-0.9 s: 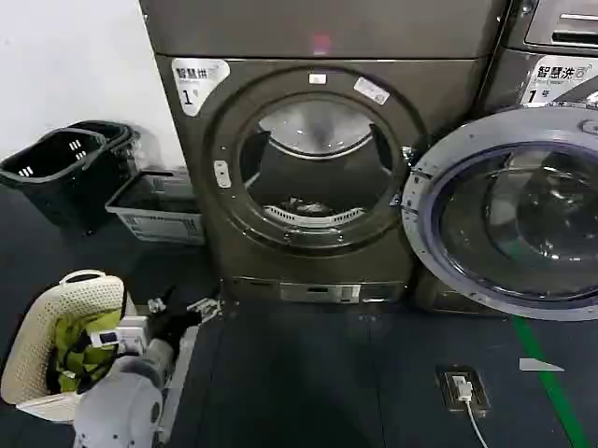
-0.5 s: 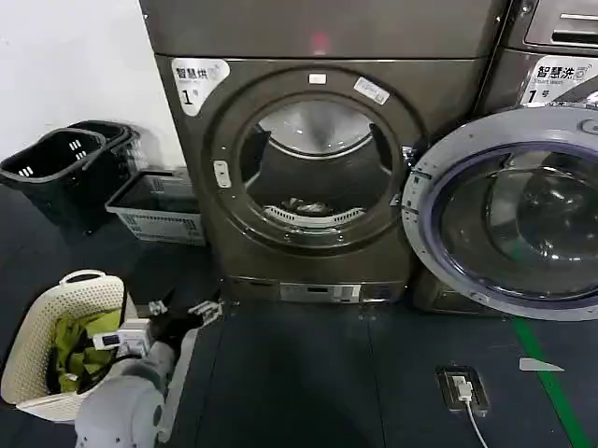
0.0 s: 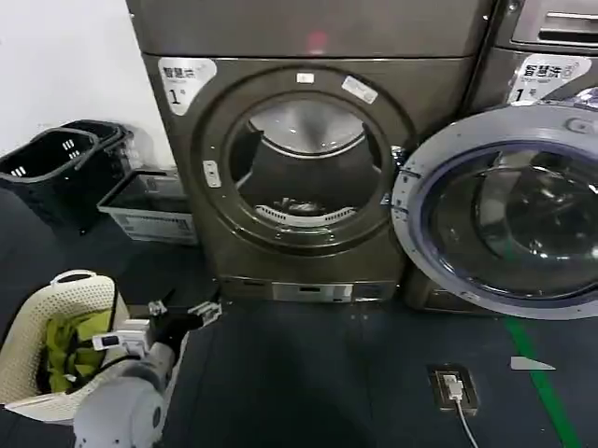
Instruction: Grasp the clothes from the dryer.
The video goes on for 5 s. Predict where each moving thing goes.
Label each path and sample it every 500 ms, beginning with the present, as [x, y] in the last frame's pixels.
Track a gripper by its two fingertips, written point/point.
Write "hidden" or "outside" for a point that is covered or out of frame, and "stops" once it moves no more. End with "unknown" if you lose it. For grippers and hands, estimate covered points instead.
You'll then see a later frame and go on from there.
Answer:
grey and red garment: [298, 208] [286, 208] [272, 208] [265, 211] [264, 218] [263, 225] [261, 236] [258, 251] [256, 267] [252, 286] [252, 298]
robot's left gripper: [177, 294]/[212, 294] [176, 292]/[211, 291] [178, 292]/[213, 292] [183, 291]/[218, 291] [185, 293]/[220, 294] [189, 292]/[223, 293] [190, 292]/[224, 293] [193, 292]/[227, 293] stops

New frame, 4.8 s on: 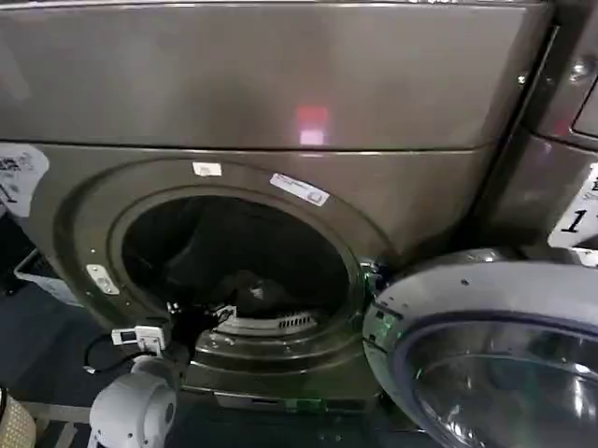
grey and red garment: [250, 297] [254, 299] [257, 302] [261, 304] [263, 304] [263, 305] [267, 304] [280, 299] [276, 276] [272, 253] [270, 250]
robot's left gripper: [194, 291]/[228, 293] [204, 282]/[237, 284] [224, 259]/[254, 265] [240, 267]/[257, 291] [257, 276]/[255, 306] [265, 283]/[261, 313] [263, 306]/[263, 306] [268, 308]/[268, 308] [278, 283]/[278, 283] [264, 221]/[264, 221] [248, 211]/[248, 211]

